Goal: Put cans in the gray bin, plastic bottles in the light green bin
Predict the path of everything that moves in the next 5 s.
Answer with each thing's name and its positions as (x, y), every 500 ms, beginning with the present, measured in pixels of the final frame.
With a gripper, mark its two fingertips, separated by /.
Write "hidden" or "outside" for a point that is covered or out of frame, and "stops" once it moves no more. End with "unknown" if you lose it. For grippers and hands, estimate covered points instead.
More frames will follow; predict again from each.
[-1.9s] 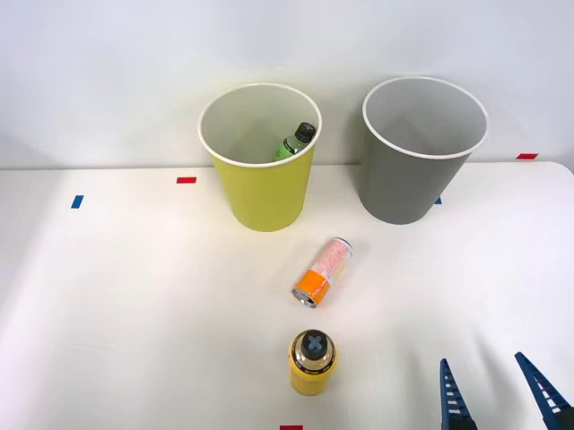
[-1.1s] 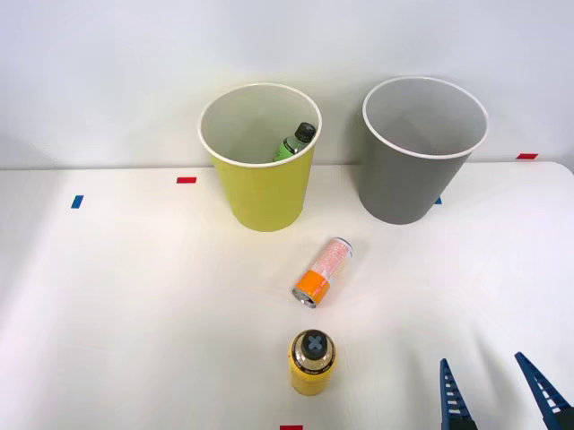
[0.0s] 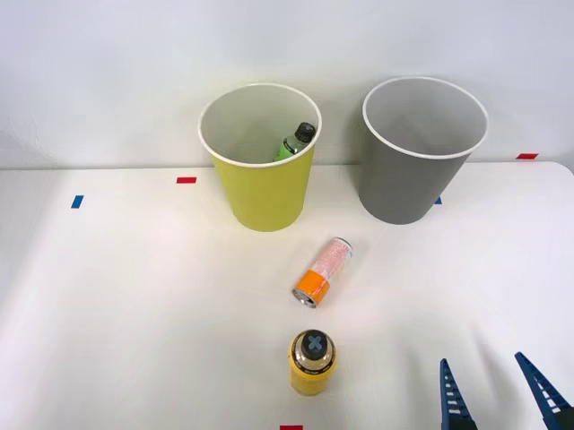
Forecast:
robot's right gripper: (448, 363)/(517, 358) (448, 363)/(517, 358) (452, 386)/(520, 373) outside/(492, 391) outside/(468, 404) (376, 428)/(435, 377) (359, 420)/(414, 368) (331, 401)/(384, 348) (295, 370)/(346, 319) (285, 363)/(336, 313) (273, 350)/(325, 303)

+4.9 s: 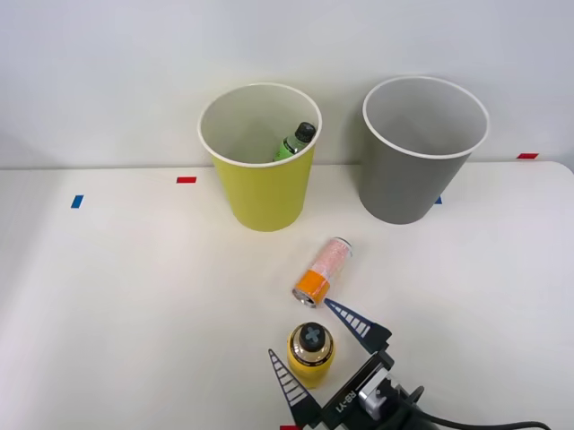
yellow-label plastic bottle: (311, 356) (311, 356) (314, 352) (318, 328) (324, 301) (313, 241) (282, 139) (258, 59) (248, 33) (241, 41) (240, 98)
robot's right gripper: (274, 353)/(325, 305) (275, 353)/(327, 306) (278, 352)/(316, 317) (291, 337)/(302, 327) (295, 303)/(307, 293) (294, 229)/(307, 221) (245, 106)/(259, 98) (228, 33)/(242, 28) (221, 18)/(234, 14) (217, 29)/(228, 25) (198, 43)/(250, 21)

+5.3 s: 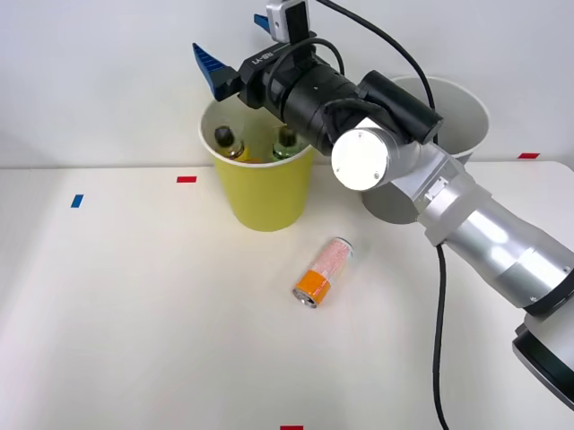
robot's right gripper: (197, 46)/(254, 19) (231, 65)/(292, 39) (366, 127)/(427, 116) (451, 187)/(522, 176) (479, 217)/(555, 212) (469, 240)/(545, 233) (457, 238)/(530, 235) (454, 242)/(529, 234) (442, 258)/(512, 253) (417, 281)/(481, 272) (404, 316)/(466, 295)

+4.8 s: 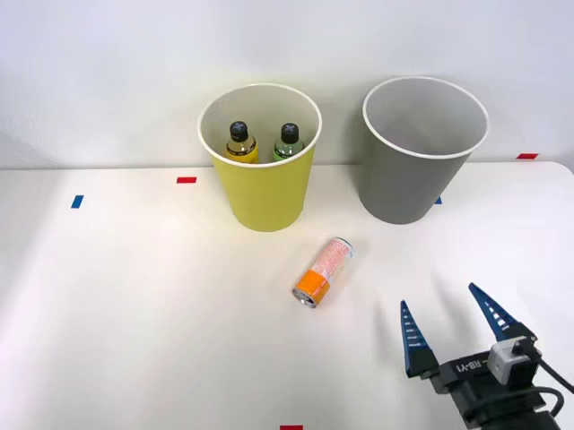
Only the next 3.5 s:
robot's right gripper: (406, 306)/(469, 290) (403, 331)/(465, 305) (419, 367)/(484, 343) (435, 381)/(507, 367) (439, 385)/(511, 371) stops

